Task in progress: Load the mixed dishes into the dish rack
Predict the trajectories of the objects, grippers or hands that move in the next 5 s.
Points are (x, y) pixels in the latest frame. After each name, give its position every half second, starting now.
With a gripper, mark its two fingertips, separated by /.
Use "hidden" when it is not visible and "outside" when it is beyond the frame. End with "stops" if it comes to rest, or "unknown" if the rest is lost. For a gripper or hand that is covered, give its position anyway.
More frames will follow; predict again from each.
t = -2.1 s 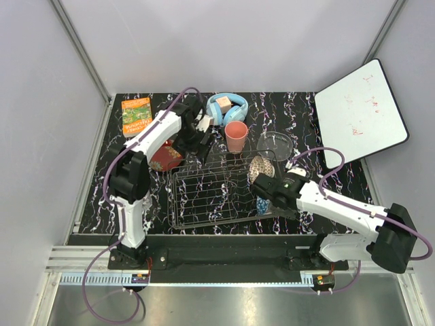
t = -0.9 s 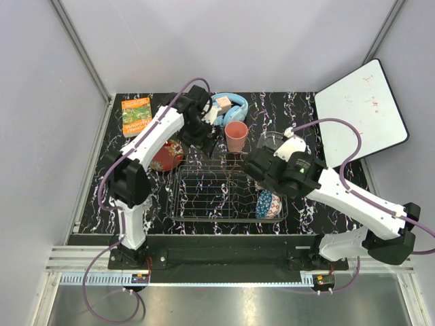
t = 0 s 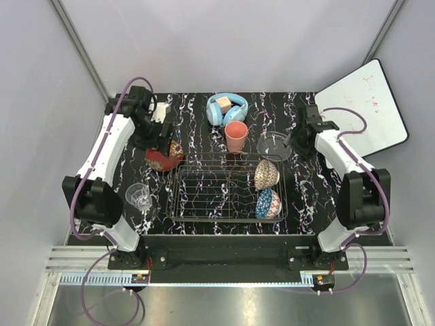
clear glass plate: (275, 146) (275, 146) (274, 146) (274, 144) (280, 133) (286, 104) (265, 125) (251, 136) (243, 147) (240, 155) (240, 166)
robot's left gripper: (147, 150)/(168, 156) (125, 154)/(148, 155) (124, 155)/(148, 157) (123, 154)/(146, 157) (123, 158)/(146, 161) (124, 160)/(147, 163) (125, 160)/(148, 162) (126, 161)/(149, 163) stops
robot's right gripper: (287, 147)/(300, 158) (283, 152)/(294, 162) (282, 152)/(289, 160) (284, 156)/(285, 157) (294, 144)/(294, 144) (302, 112)/(302, 112) (287, 123)/(287, 123) (263, 132)/(263, 132) (254, 140)/(254, 140) (251, 147)/(251, 147) (253, 157)/(253, 157)

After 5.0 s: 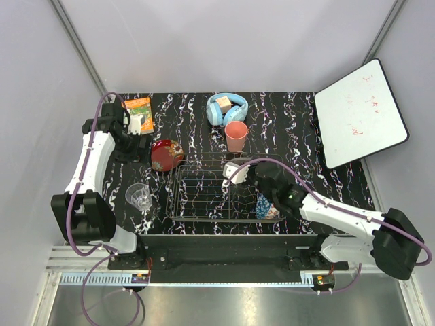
red floral plate: (164, 155) (164, 155) (164, 155) (164, 155) (164, 155) (164, 155) (164, 155) (173, 155) (171, 155) (172, 152) (182, 133)
robot's left gripper: (129, 163)/(151, 165) (129, 163)/(151, 165) (124, 163)/(147, 164) (116, 164)/(139, 163) (124, 162)/(145, 161) (136, 160)/(154, 156) (147, 159)/(163, 154) (160, 154)/(175, 149) (158, 152)/(174, 148) (152, 151)/(168, 147) (126, 151)/(145, 149)
robot's right gripper: (253, 157)/(253, 157) (255, 164)/(259, 156) (233, 142)/(254, 121) (173, 118)/(193, 109) (183, 132)/(199, 132) (181, 141)/(196, 142) (180, 147)/(193, 149) (179, 146)/(190, 149) (186, 151)/(187, 151) (186, 149)/(186, 149) (194, 124)/(194, 124)

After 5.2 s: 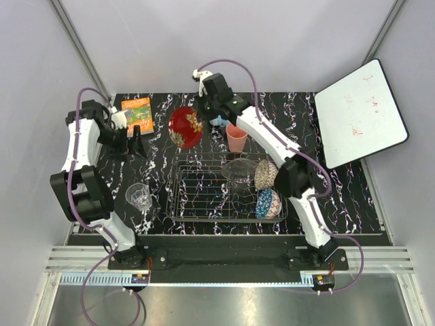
red floral plate: (186, 127) (213, 147) (240, 167) (239, 181) (241, 187) (242, 189) (241, 187) (242, 191) (244, 195) stops
robot's left gripper: (128, 160)/(146, 158) (122, 167)/(142, 166) (120, 169)/(141, 168) (120, 173)/(141, 172) (121, 173)/(142, 172) (121, 173)/(142, 172) (121, 174)/(142, 172) (122, 174)/(142, 172) (123, 174)/(143, 172) (123, 174)/(143, 172) (118, 166)/(140, 165)
robot's right gripper: (198, 117)/(198, 117) (228, 140)/(228, 140) (255, 165)/(255, 165) (250, 177)/(250, 177) (250, 184)/(250, 184) (249, 187)/(249, 187) (242, 185)/(242, 185) (244, 189)/(244, 189) (244, 195)/(244, 195) (244, 201)/(243, 193) (244, 177)/(261, 155)

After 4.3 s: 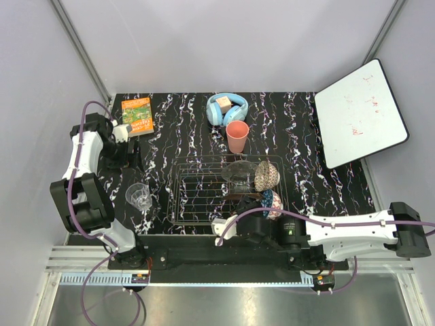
pink cup: (237, 136) (237, 136) (237, 136) (237, 136) (237, 136) (236, 134) (224, 135) (212, 134) (205, 135) stops
robot's left gripper: (123, 173)/(143, 172) (122, 174)/(143, 172) (113, 155)/(131, 155) (111, 162)/(134, 162) (111, 163)/(135, 164) (117, 161)/(141, 164) (160, 132)/(171, 138) (178, 136)/(179, 143) (180, 138)/(182, 145) (176, 138)/(182, 148) (178, 140)/(181, 151)
robot's right gripper: (244, 200)/(243, 196) (246, 197)/(250, 175) (259, 112)/(288, 104) (245, 128)/(264, 127) (242, 127)/(256, 128) (247, 135)/(249, 136) (228, 122)/(229, 122) (212, 139)/(212, 140) (201, 142)/(201, 144) (205, 141)/(204, 142) (205, 140)/(205, 141)

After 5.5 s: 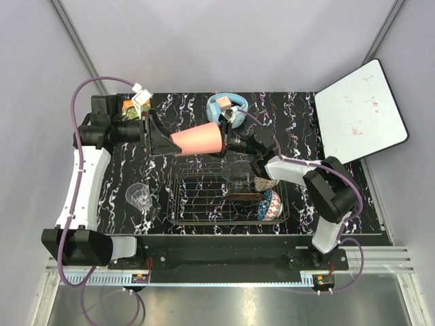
pink cup: (197, 139) (185, 137) (185, 138) (197, 149) (193, 166) (191, 177) stops
robot's left gripper: (182, 141)/(182, 149) (181, 141)/(183, 148) (179, 139)/(182, 144) (183, 147)/(194, 156) (181, 162)/(194, 173) (182, 173)/(193, 184) (181, 175)/(193, 188) (180, 173)/(195, 189) (165, 157)/(182, 175) (137, 195)/(153, 209) (144, 198)/(149, 202)
robot's right gripper: (194, 145)/(194, 147) (180, 144)/(179, 145) (186, 148)/(185, 158) (226, 135)/(231, 141) (246, 140)/(256, 140) (244, 146)/(255, 147) (242, 148)/(254, 150) (241, 151)/(253, 153) (242, 153)/(254, 155) (243, 155)/(256, 158) (245, 157)/(257, 158)

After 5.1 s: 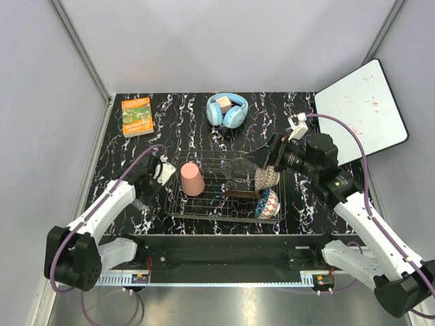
clear drinking glass: (139, 196) hidden (158, 140) (183, 139) (191, 142) (192, 143) (190, 144) (192, 146) (203, 157) (203, 194) (202, 196)
robot's left gripper: (145, 198)/(149, 201) (145, 191)/(145, 191) (159, 149)/(160, 149) (186, 143)/(186, 143) (188, 147)/(188, 147) (188, 147)/(188, 147) (188, 150)/(188, 150) (187, 151)/(187, 154) (167, 140)/(168, 144) (146, 142)/(160, 146) (143, 154)/(159, 160)
robot's right gripper: (245, 157)/(257, 158) (244, 157)/(256, 158) (224, 155)/(233, 159) (213, 155)/(213, 162) (203, 152)/(203, 160) (196, 144)/(195, 152) (191, 145)/(191, 151) (193, 147)/(196, 151) (202, 159)/(213, 159) (200, 196)/(216, 188) (200, 201)/(216, 190)

